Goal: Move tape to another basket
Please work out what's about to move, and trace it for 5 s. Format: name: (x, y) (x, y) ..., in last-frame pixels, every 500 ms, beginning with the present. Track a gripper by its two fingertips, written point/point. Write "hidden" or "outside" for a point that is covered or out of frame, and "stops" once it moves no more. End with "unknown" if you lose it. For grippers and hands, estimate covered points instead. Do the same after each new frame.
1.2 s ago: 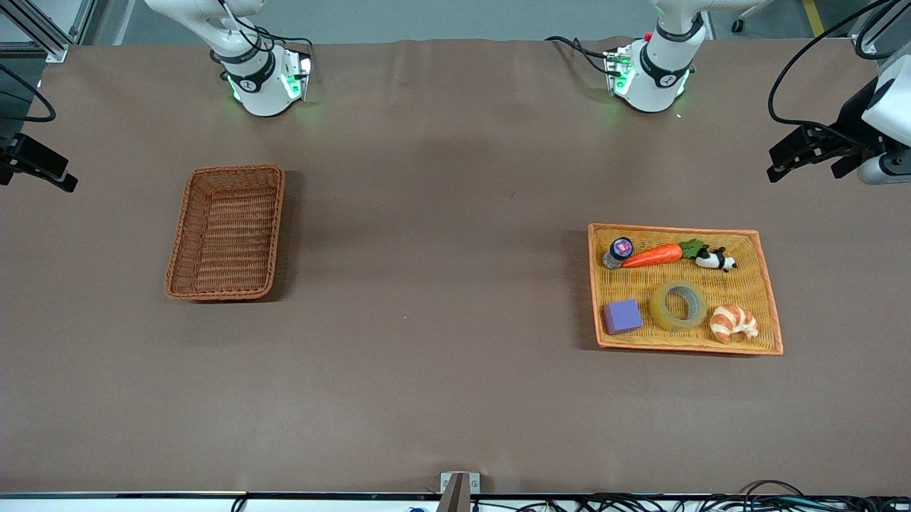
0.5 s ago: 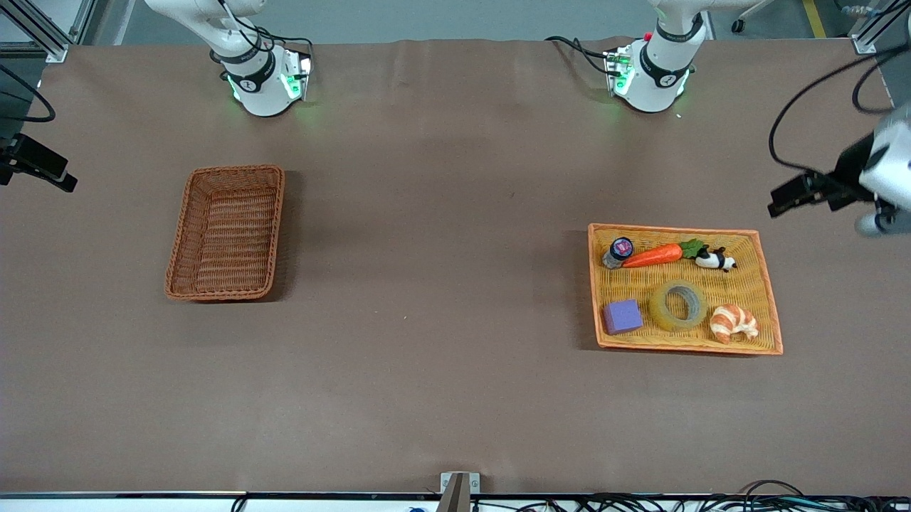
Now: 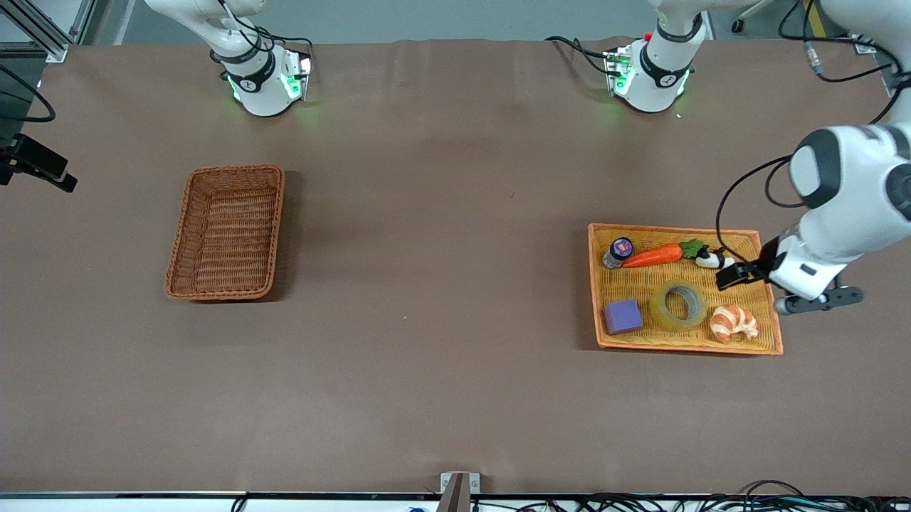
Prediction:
yellowish tape roll: (678, 306) (678, 306) (678, 307) (651, 305) (537, 288) (454, 275) (442, 268) stops
robot's left gripper: (722, 287)/(764, 279) (691, 307)/(723, 301) (693, 310)/(704, 308) (683, 302)/(692, 300) (548, 281)/(557, 278) (464, 268)/(472, 264) (452, 264)/(466, 258) (489, 304)/(527, 285) (707, 304)/(754, 281) (798, 227)/(860, 215) (803, 183)/(868, 176)
robot's right gripper: (10, 179)/(71, 186) (10, 179)/(71, 186) (10, 179)/(72, 186) (10, 179)/(71, 186) (10, 179)/(71, 186) (10, 179)/(71, 186) (10, 179)/(71, 186) (35, 185)/(94, 189) (216, 250)/(268, 242) (359, 276)/(402, 269) (401, 274)/(439, 268)

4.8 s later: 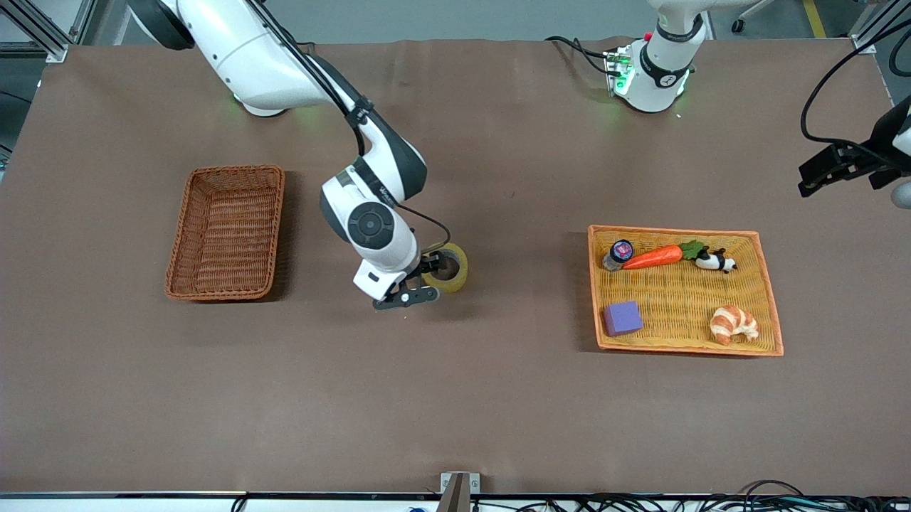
yellowish tape roll: (444, 266) (444, 266) (435, 265) (415, 263) (384, 260) (277, 247) (195, 236) (216, 233) (232, 231) stops
robot's right gripper: (394, 278)/(433, 271) (409, 272)/(445, 266) (409, 280)/(438, 274) (419, 277)/(428, 276) (348, 260)/(358, 260) (191, 254)/(202, 253) (171, 242)/(180, 240) (199, 239)/(207, 236) (208, 241)/(217, 238) (169, 247)/(204, 237) (89, 234)/(147, 229)

